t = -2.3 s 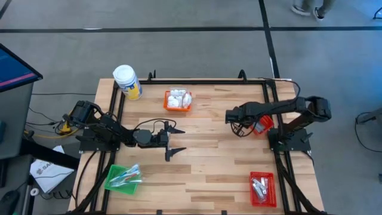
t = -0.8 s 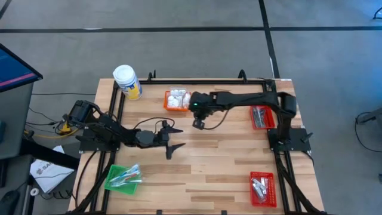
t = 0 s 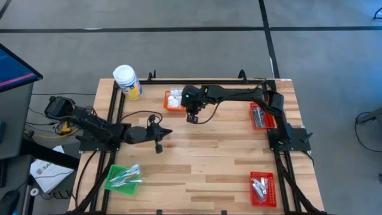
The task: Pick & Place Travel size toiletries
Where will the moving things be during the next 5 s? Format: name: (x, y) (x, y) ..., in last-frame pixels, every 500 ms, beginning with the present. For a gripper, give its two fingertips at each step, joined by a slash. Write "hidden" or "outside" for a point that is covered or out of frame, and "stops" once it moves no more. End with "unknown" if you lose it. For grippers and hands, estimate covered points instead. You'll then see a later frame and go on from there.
orange basket of white toiletries: (178, 100) (178, 100) (178, 98) (177, 95) (177, 92) stops
robot's right gripper: (188, 112)/(188, 112) (185, 114)/(185, 114) (182, 107)/(182, 107) (179, 102)/(179, 102) (179, 101)/(179, 101) (187, 130)/(187, 130) (197, 155)/(197, 155) (221, 166)/(221, 166) (244, 190)/(244, 190) (251, 195)/(251, 195) (253, 194)/(253, 194)

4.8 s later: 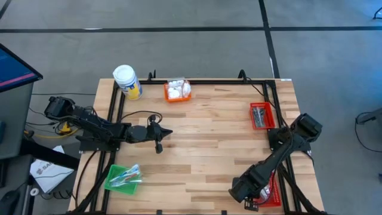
red basket of silver tubes: (266, 189) (267, 189) (272, 191) stops
robot's left gripper: (173, 131)/(173, 131) (173, 131)/(173, 131) (173, 131)/(173, 131) (173, 131)/(173, 131) (172, 138)/(172, 138) (154, 144)/(154, 144) (128, 152)/(128, 152) (121, 165)/(121, 165) (120, 168)/(120, 168) (131, 158)/(131, 158) (138, 148)/(138, 148)
robot's right gripper: (254, 196)/(254, 196) (246, 187)/(246, 187) (258, 186)/(258, 186) (256, 190)/(256, 190) (227, 165)/(227, 165) (221, 157)/(221, 157) (221, 160)/(221, 160) (222, 161)/(222, 161) (221, 160)/(221, 160) (222, 148)/(222, 148) (219, 129)/(219, 129)

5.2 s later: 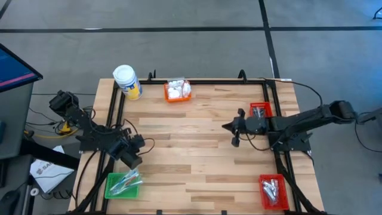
robot's left gripper: (139, 146)/(139, 146) (142, 145)/(142, 145) (146, 143)/(146, 143) (153, 148)/(153, 148) (166, 128)/(166, 128) (153, 125)/(153, 125) (148, 129)/(148, 129) stops
robot's right gripper: (222, 126)/(222, 126) (228, 123)/(228, 123) (234, 121)/(234, 121) (239, 120)/(239, 120) stops

